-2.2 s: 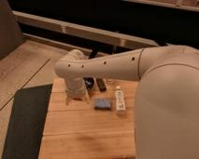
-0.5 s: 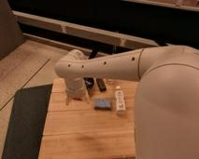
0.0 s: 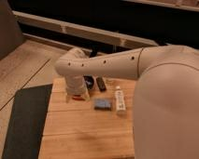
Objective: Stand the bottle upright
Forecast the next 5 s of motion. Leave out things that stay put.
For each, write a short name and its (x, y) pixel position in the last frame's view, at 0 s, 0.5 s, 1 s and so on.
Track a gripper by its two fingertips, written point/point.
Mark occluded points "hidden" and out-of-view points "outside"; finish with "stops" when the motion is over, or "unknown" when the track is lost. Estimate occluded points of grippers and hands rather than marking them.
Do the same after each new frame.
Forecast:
robot's right gripper: (70, 103)/(89, 101) (81, 80)/(99, 79) (97, 72)/(115, 73) (96, 72)/(114, 73) (106, 67)/(123, 71) (112, 70)/(128, 73) (108, 76)/(123, 77) (108, 77)/(123, 79) (109, 82)/(124, 85) (110, 83)/(125, 85) (111, 85)/(126, 86)

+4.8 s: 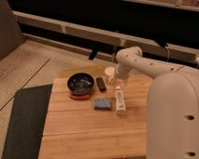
clear plastic bottle with white label: (120, 101) (120, 101) (120, 101) (120, 101) (120, 101) (119, 101) (118, 101) (119, 98) (120, 93) (121, 89) (122, 88)
robot's right gripper: (110, 84)/(124, 86) (113, 86)/(128, 87) (111, 90)/(125, 91) (112, 93)/(126, 93) (111, 93)/(124, 93) (116, 93)/(119, 93) (119, 90)/(120, 90) (118, 83)/(120, 83) (120, 77)/(121, 77) (119, 74)/(121, 73) (120, 74)/(121, 74)

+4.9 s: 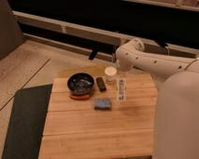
clear plastic bottle with white label: (121, 89) (123, 84) (119, 68) (116, 70) (116, 72) (116, 75) (121, 67) (125, 59) (125, 62) (119, 74) (114, 82)
robot's right gripper: (119, 74)/(121, 74) (121, 64)/(122, 64) (117, 54)/(118, 53) (114, 59)/(115, 59) (111, 65)/(112, 64) (113, 64)/(114, 64) (119, 54)/(120, 53) (122, 49)/(123, 48) (126, 55)/(127, 54) (120, 65)/(121, 65) (105, 73)/(107, 73)

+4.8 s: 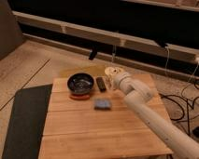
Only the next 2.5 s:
clear plastic bottle with white label: (115, 81) (112, 84) (114, 86) (114, 87) stops
robot's right gripper: (109, 71)/(110, 71) (107, 73)/(108, 73) (112, 73)/(113, 73) (108, 75)/(116, 72) (103, 78)/(121, 72) (103, 78)/(121, 71)

